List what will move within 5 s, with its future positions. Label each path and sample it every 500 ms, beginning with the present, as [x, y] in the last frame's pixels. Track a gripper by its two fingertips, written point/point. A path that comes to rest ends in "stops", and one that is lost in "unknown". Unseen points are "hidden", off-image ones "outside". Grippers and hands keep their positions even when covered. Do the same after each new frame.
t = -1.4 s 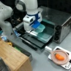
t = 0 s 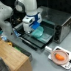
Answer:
gripper: [31, 33]/[37, 28] [32, 33]/[37, 28] [32, 32]/[37, 28] [32, 32]/[38, 27] [34, 32]/[40, 27] [38, 33]/[44, 28] [42, 38]/[48, 32] [51, 45]/[59, 38] [56, 48]/[63, 41] [58, 51]/[65, 44] [58, 55]/[66, 47]

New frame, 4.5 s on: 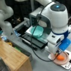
gripper: [58, 51]/[65, 44] [58, 55]/[66, 47] [58, 55]/[65, 48] [58, 56]/[66, 48] [58, 56]/[65, 49] [57, 56]/[64, 49] [56, 56]/[63, 49] [55, 56]/[62, 50] [55, 58]/[61, 51] [55, 59]/[61, 52] [55, 59]/[61, 52]

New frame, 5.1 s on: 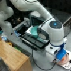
orange toy carrot: [59, 57] [59, 57] [59, 57] [59, 57] [59, 57] [60, 58] [60, 58] [60, 56] [60, 55] [61, 53] [61, 52]
gripper: [55, 59]/[61, 53] [55, 60]/[62, 53] [55, 60]/[62, 53] [56, 60]/[62, 53] [57, 59]/[61, 55] [58, 59]/[61, 56] [58, 59]/[61, 56] [58, 59]/[61, 55] [58, 57]/[61, 54] [58, 55]/[61, 51] [58, 53]/[61, 50]

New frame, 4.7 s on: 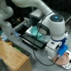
orange toy carrot: [61, 52] [61, 51] [62, 50] [64, 47] [63, 43] [61, 38] [58, 34] [53, 32] [51, 32] [48, 32] [42, 31]
gripper: [58, 54]/[61, 51] [58, 53]/[61, 50] [59, 51]/[62, 49] [61, 48]/[65, 45] [61, 46]/[65, 44] [59, 39]/[64, 38] [54, 33]/[59, 32] [50, 31]/[55, 31] [48, 32]/[53, 31] [46, 32]/[51, 32] [38, 30]/[43, 31]

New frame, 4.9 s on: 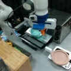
orange toy carrot: [43, 31] [36, 30] [35, 30] [35, 29] [35, 29] [35, 29] [36, 29] [35, 31] [34, 33] stops
gripper: [40, 31]/[45, 31] [34, 30]/[38, 31] [33, 30]/[37, 31] [33, 29]/[37, 29] [33, 28]/[37, 29] [33, 28]/[37, 29] [33, 28]/[37, 29] [33, 27]/[38, 29] [31, 27]/[39, 29] [31, 24]/[39, 26] [29, 24]/[38, 24]

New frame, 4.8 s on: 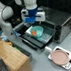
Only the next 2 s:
gripper: [30, 24]/[39, 24] [28, 25]/[37, 24] [27, 28]/[36, 25] [30, 30]/[38, 26] [32, 31]/[40, 27]

